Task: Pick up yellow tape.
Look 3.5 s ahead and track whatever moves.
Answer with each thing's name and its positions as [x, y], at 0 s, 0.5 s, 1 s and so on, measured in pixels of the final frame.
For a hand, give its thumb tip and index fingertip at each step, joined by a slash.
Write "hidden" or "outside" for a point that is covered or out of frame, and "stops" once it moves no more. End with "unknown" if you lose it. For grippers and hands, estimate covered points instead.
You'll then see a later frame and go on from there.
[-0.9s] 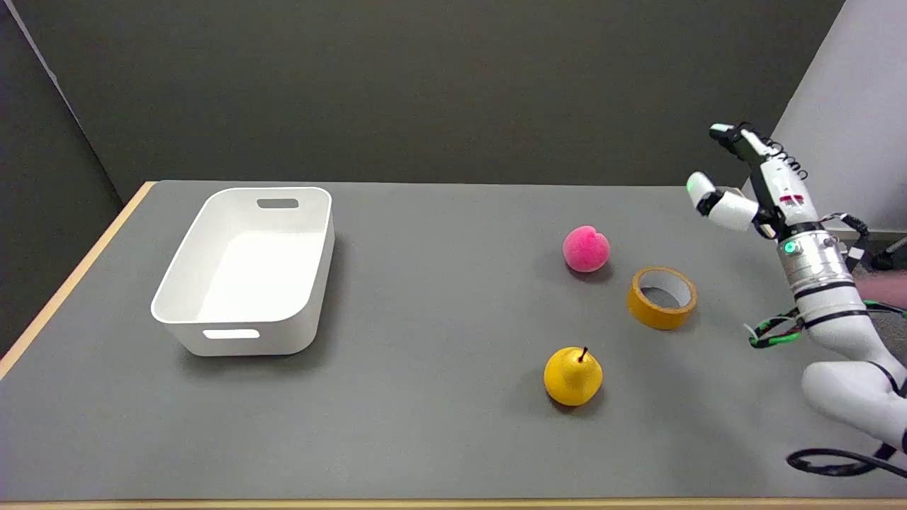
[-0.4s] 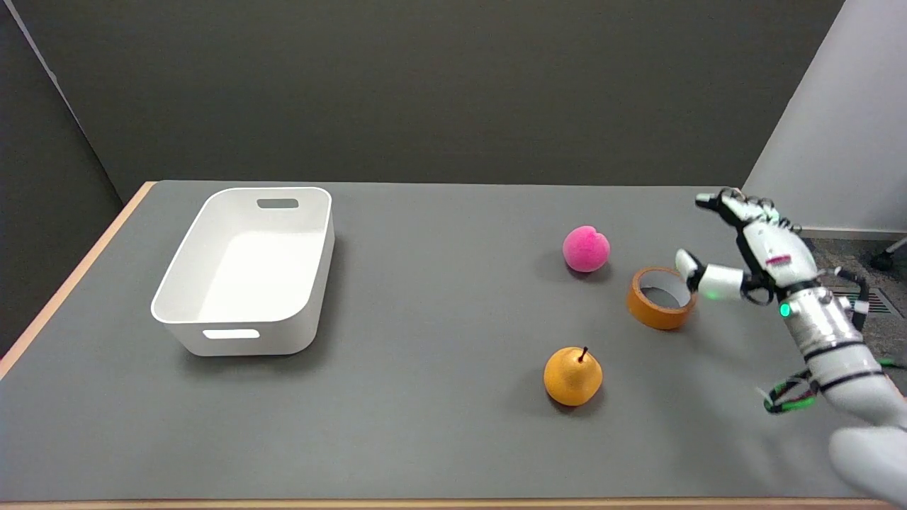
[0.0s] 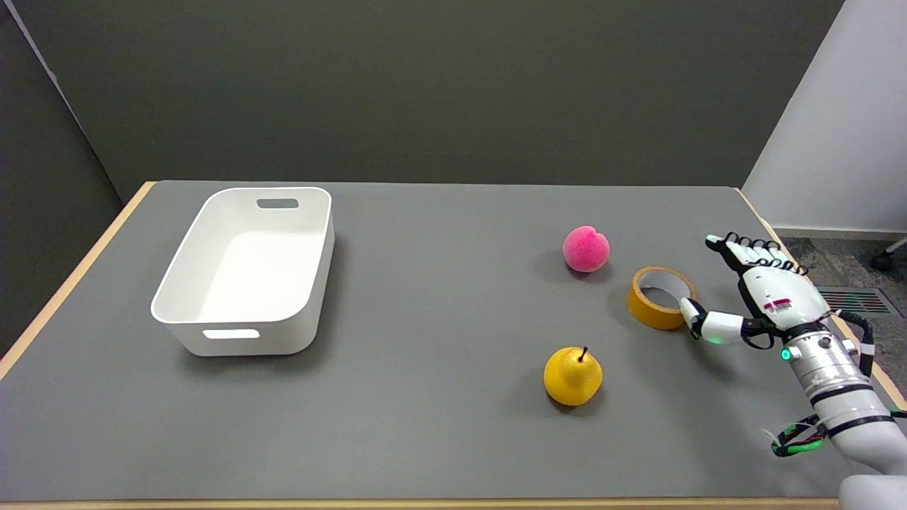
yellow tape roll: [662, 297] [662, 297] [662, 297] [662, 297] [658, 296] [654, 295] [645, 281] [620, 215]
white robot hand: [683, 300]/[707, 239] [682, 302]/[701, 241] [676, 320]/[690, 262] [659, 322]/[666, 268] [656, 322]/[662, 276] [654, 323]/[657, 285] [647, 311]/[648, 279] [622, 250]/[624, 218]

